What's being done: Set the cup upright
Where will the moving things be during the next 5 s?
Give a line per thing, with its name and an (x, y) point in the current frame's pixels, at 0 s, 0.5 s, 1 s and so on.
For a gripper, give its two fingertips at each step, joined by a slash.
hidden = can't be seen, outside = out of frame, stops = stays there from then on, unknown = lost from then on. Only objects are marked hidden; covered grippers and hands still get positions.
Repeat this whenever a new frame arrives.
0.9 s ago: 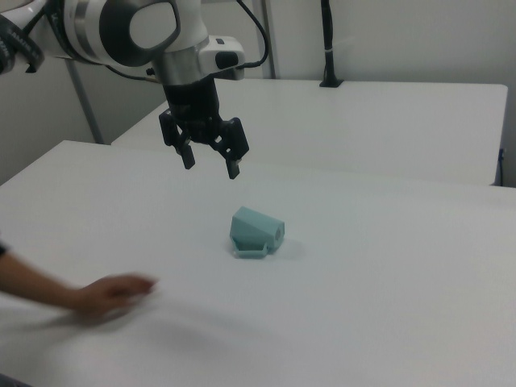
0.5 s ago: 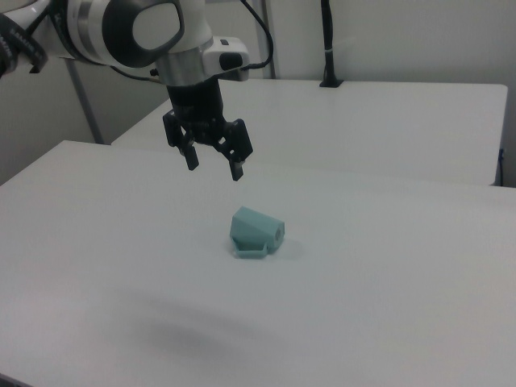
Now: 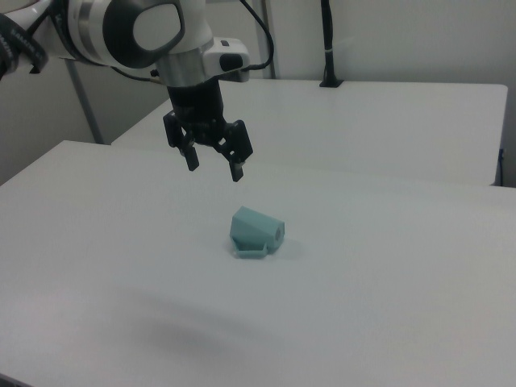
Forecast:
teal cup: (256, 231) (256, 231) (256, 231) (256, 231) (256, 231) (256, 231) (257, 231) (257, 231) (256, 222) (253, 202) (223, 205)
gripper: (237, 176)/(197, 166) (205, 154)/(171, 147) (184, 151)/(163, 158) (177, 168)/(167, 186) (204, 184)/(197, 207) (234, 192)/(227, 216) (248, 205)/(243, 227) (256, 212)/(256, 215) (257, 211)/(256, 214) (257, 184)/(256, 186) (238, 190)/(237, 190)

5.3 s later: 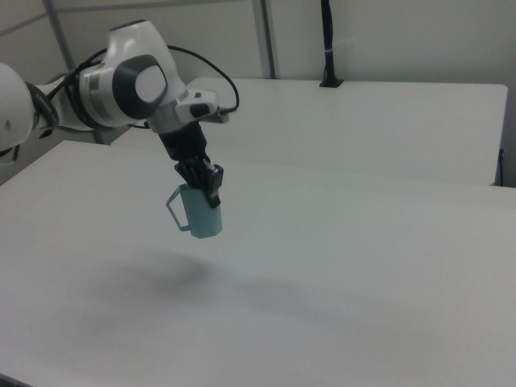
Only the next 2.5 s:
teal cup: (200, 210) (201, 226) (202, 242) (203, 254) stops
gripper: (216, 203)/(215, 202) (227, 247)/(225, 245) (221, 252)/(220, 250) (219, 258)/(218, 256) (220, 260)/(213, 255) (223, 237)/(197, 218)

